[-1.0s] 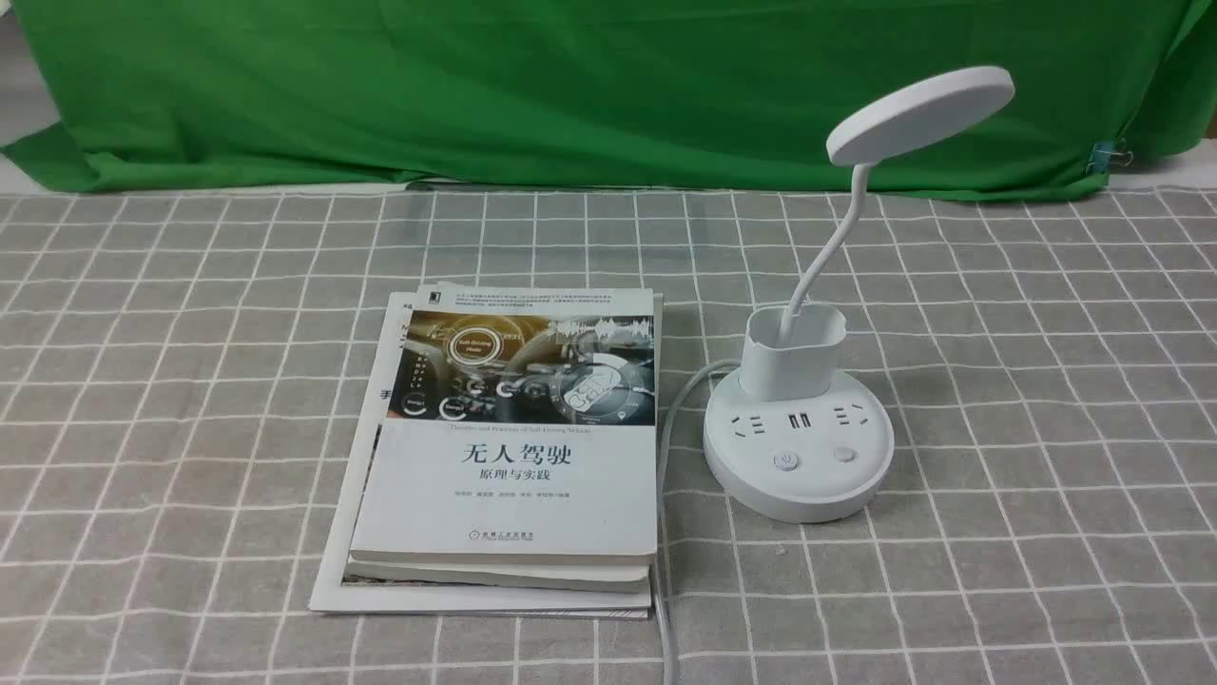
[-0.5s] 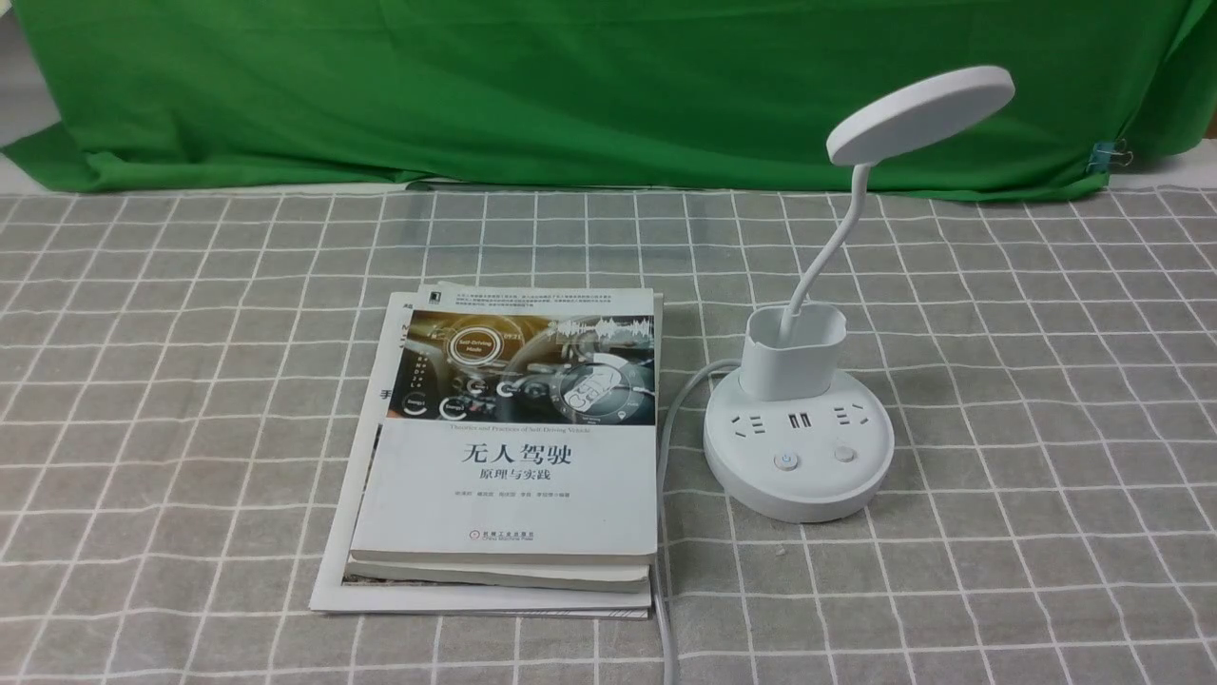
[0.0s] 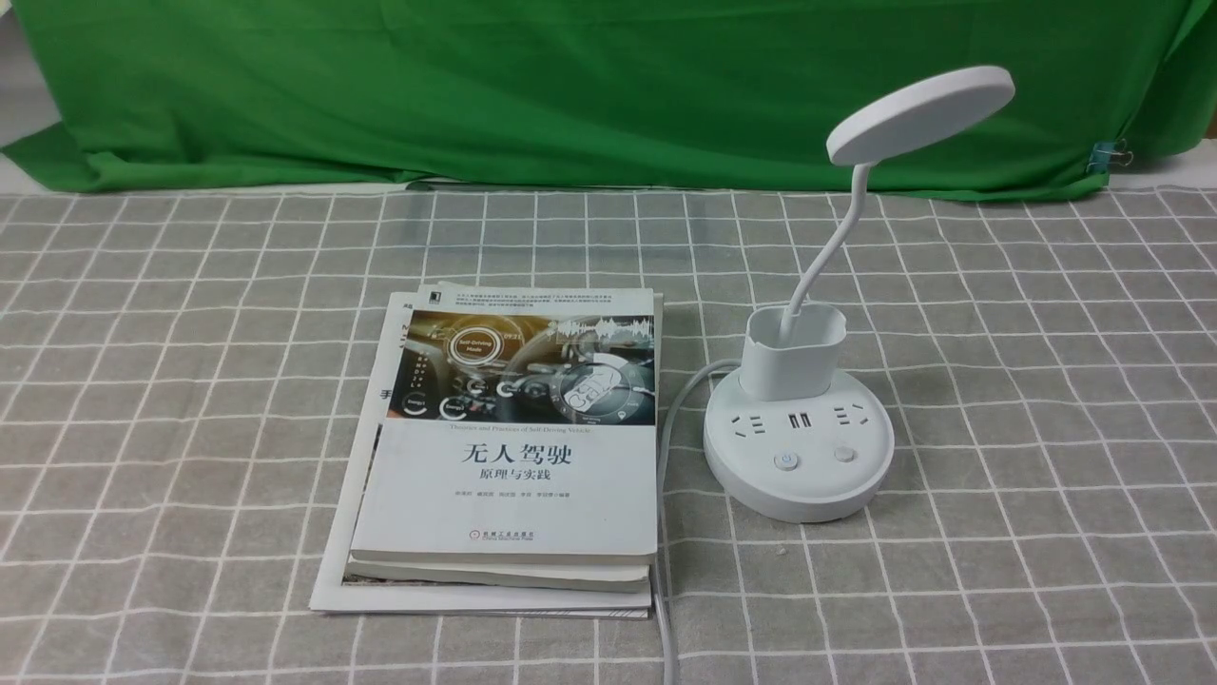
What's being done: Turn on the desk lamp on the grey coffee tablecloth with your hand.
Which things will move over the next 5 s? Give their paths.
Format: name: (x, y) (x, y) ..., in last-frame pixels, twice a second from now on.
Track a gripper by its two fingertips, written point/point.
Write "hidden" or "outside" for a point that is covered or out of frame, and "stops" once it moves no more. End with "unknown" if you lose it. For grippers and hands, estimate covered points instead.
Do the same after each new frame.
robot's right gripper: outside outside outside (1154, 513)/(1160, 512) (890, 446)/(894, 444) (856, 445)/(860, 443) (838, 459)/(842, 457) (844, 409)/(848, 407) (835, 455)/(839, 453) (845, 418)/(849, 416) (960, 445)/(965, 443)

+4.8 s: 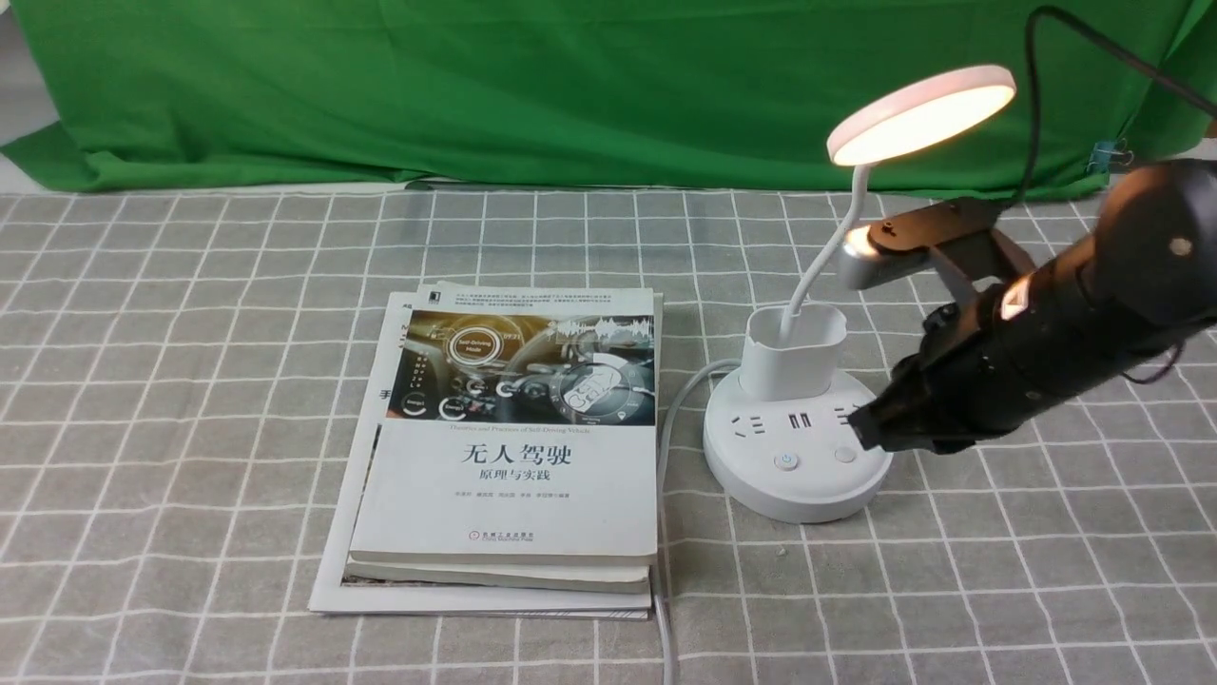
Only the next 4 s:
robot's right gripper: (883, 430)/(887, 428) (1073, 525)/(1079, 522) (1188, 531)/(1201, 525) outside outside outside outside stops

